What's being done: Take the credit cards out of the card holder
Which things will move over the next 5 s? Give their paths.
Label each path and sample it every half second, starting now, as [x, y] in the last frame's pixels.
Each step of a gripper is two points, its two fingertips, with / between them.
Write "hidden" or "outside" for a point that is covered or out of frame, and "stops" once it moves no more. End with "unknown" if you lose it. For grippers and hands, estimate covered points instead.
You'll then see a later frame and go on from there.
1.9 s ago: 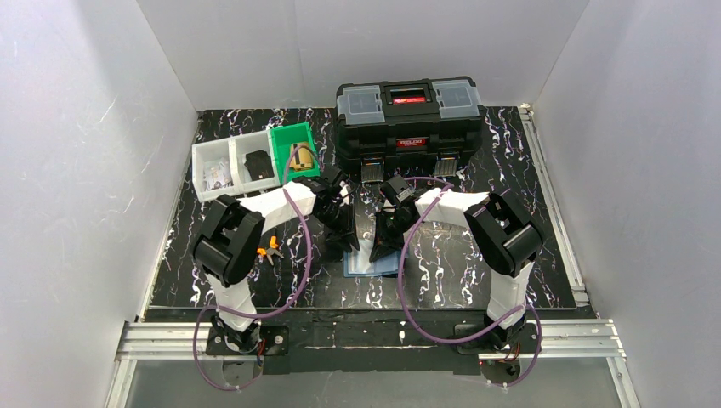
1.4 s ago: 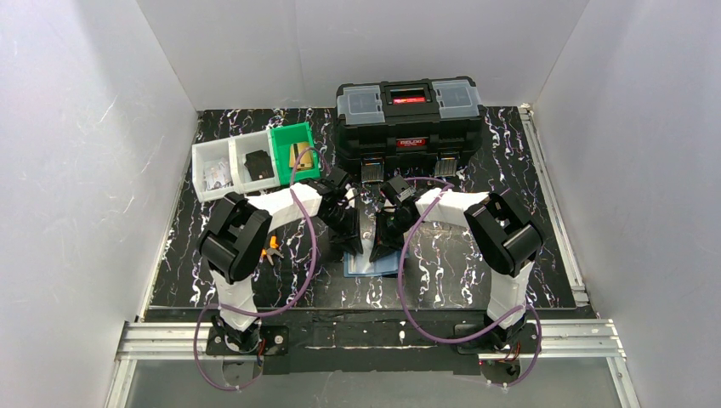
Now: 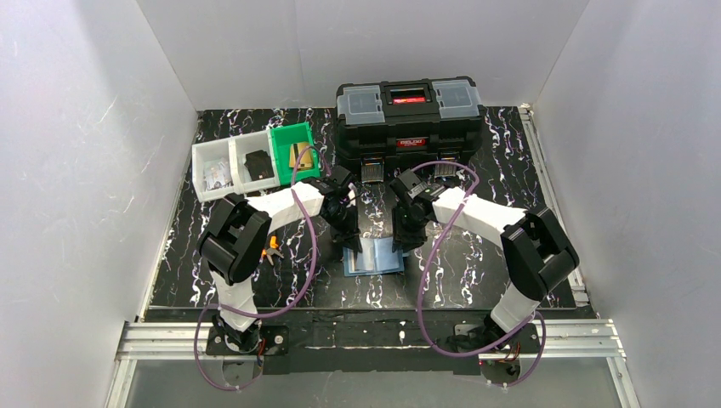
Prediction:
robot's left gripper: [360, 251]/[362, 250] [366, 249]/[367, 249] [370, 250]/[383, 247] [376, 244]/[396, 238] [385, 244]/[407, 235] [385, 239]/[408, 230] [350, 227]/[356, 225] [350, 237]/[351, 237] [355, 245]/[356, 245] stops
robot's right gripper: [394, 249]/[403, 250] [396, 256]/[397, 256] [395, 256]/[395, 256] [397, 252]/[397, 252] [407, 237]/[408, 237] [405, 236]/[407, 236] [374, 244]/[380, 245] [368, 243]/[373, 245] [367, 244]/[372, 246] [372, 246]/[376, 249] [373, 248]/[375, 250]

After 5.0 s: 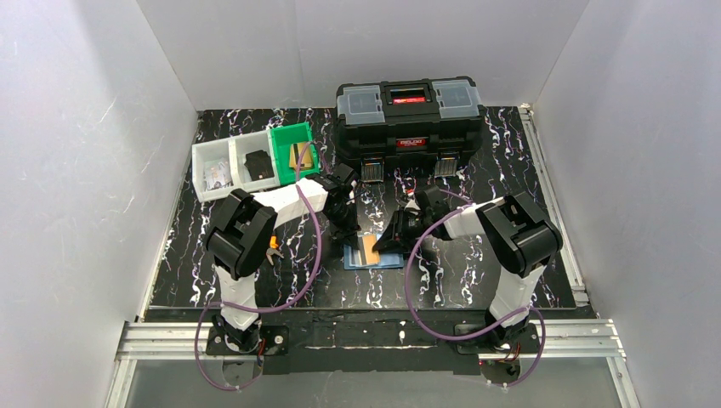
orange card with black stripe: [368, 250] [369, 250] [373, 251] [376, 251] [379, 250] [381, 250] [390, 247] [395, 241] [393, 231] [385, 220] [378, 211]
robot's left gripper: [357, 248]/[358, 247] [357, 248]/[359, 248] [360, 248]/[361, 248] [361, 249]/[363, 249] [362, 250]/[363, 249] [362, 250]/[363, 249] [362, 250]/[363, 249] [361, 248]/[362, 247] [352, 229]/[376, 219] [364, 223]/[381, 209] [378, 207]/[379, 205]
robot's right gripper: [373, 248]/[376, 251] [374, 248]/[374, 248] [379, 250]/[379, 250] [383, 250]/[383, 250] [383, 248]/[386, 250] [383, 249]/[383, 249] [397, 243]/[397, 243] [399, 234]/[399, 234] [397, 227]/[397, 227] [385, 210]/[385, 210] [378, 210]/[378, 210]

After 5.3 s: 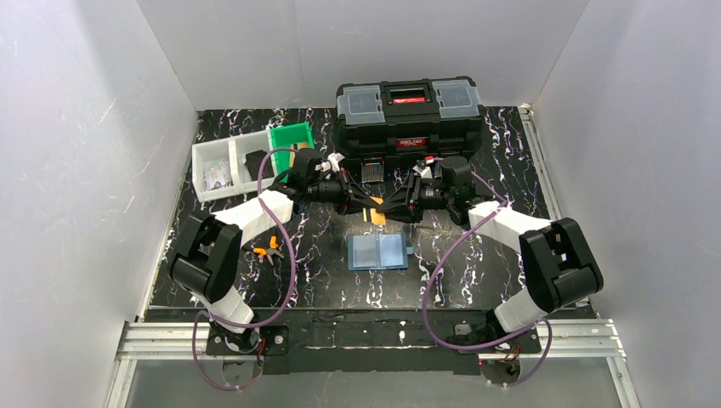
orange card with black stripe: [375, 211] [365, 211] [327, 178] [300, 156] [300, 156] [301, 157] hidden [301, 157] stops
robot's left gripper: [379, 206]/[379, 205] [368, 205]/[369, 204] [314, 152]/[315, 151] [295, 151]/[296, 150] [296, 142]/[300, 141] [288, 137]/[303, 133] [294, 151]/[308, 145] [315, 179]/[330, 175] [311, 211]/[326, 207] [306, 219]/[322, 215] [306, 218]/[321, 214]
robot's right gripper: [376, 208]/[379, 214] [378, 207]/[392, 224] [384, 215]/[402, 230] [392, 217]/[411, 231] [396, 221]/[417, 234] [397, 222]/[417, 235] [400, 219]/[422, 232] [396, 226]/[420, 239] [376, 242]/[404, 250] [363, 248]/[391, 253] [359, 250]/[380, 252]

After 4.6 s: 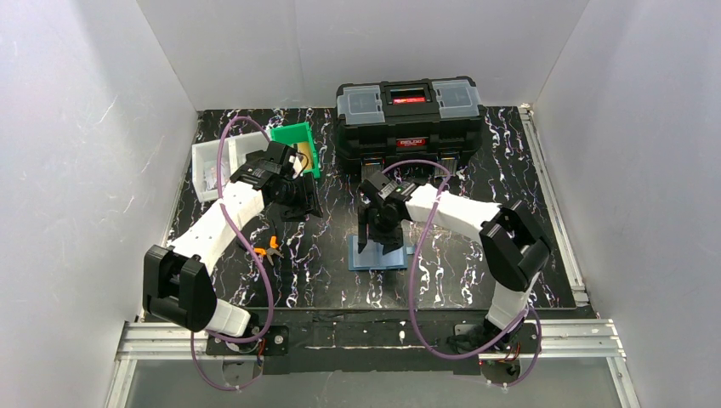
robot's left gripper: [306, 218]/[321, 214] [305, 220]/[321, 216] [307, 221]/[322, 217] [325, 233]/[338, 229] [347, 250]/[358, 247] [351, 253]/[362, 250] stops
robot's right gripper: [360, 251]/[383, 252] [358, 255]/[378, 254] [370, 258]/[375, 257] stops

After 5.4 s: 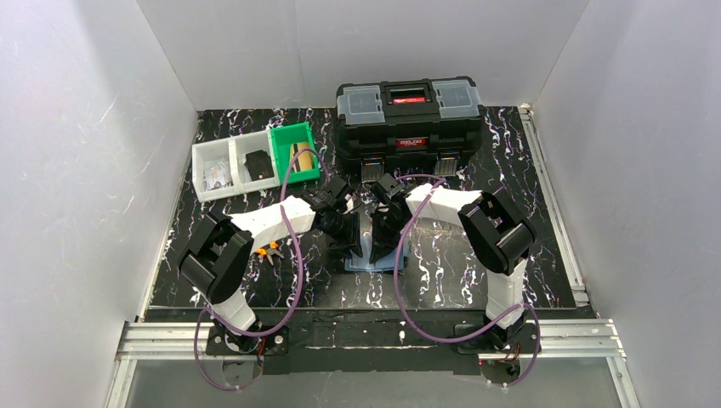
blue card holder: [375, 254] [375, 254] [375, 254] [375, 254] [374, 253] [373, 250] [372, 248] [377, 244] [393, 239] [403, 232] [406, 231]
dark grey card: hidden hidden hidden hidden [359, 252] [358, 250] [358, 246] [364, 240] [381, 239] [391, 231] [394, 230]
robot's left gripper: [352, 256]/[362, 255] [352, 258]/[362, 257] [361, 260]/[370, 259] [365, 260]/[367, 260] [362, 259]/[363, 259] [364, 256]/[366, 255] [375, 250]/[386, 248] [377, 246]/[396, 243] [387, 240]/[405, 238] [402, 233]/[419, 231] [415, 230]/[427, 229]
robot's right gripper: [372, 262]/[372, 262] [372, 262]/[372, 262] [372, 262]/[372, 262] [371, 260]/[374, 260] [384, 248]/[396, 248] [397, 255]/[400, 255] [395, 255]/[396, 255] [399, 250]/[400, 250] [409, 236]/[411, 236] [423, 230]/[425, 230] [447, 239]/[448, 240]

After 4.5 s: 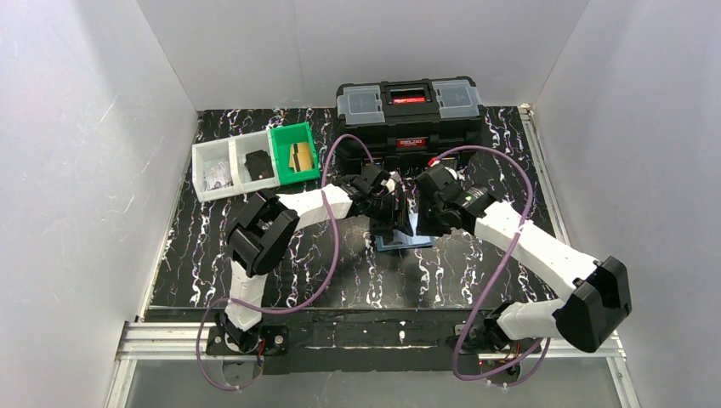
blue card holder: [403, 232] [406, 231] [406, 230] [392, 235] [380, 242] [368, 249] [365, 250] [365, 250] [365, 250] [364, 250] [370, 251]
dark grey card: [391, 231] [394, 230] [395, 229] [380, 234] [367, 240] [354, 247] stops
robot's left gripper: [395, 236]/[413, 234] [414, 229]/[425, 228] [412, 230]/[428, 228] [391, 239]/[399, 237] [365, 247]/[377, 246] [342, 237]/[350, 236] [343, 244]/[347, 244] [342, 244]/[344, 243] [340, 243]/[343, 243] [340, 242]/[341, 242] [347, 247]/[349, 247]
robot's right gripper: [419, 231]/[421, 231] [438, 236]/[439, 236] [439, 237]/[441, 237] [425, 238]/[426, 238] [405, 238]/[407, 239] [377, 239]/[380, 239] [368, 245]/[371, 246] stops

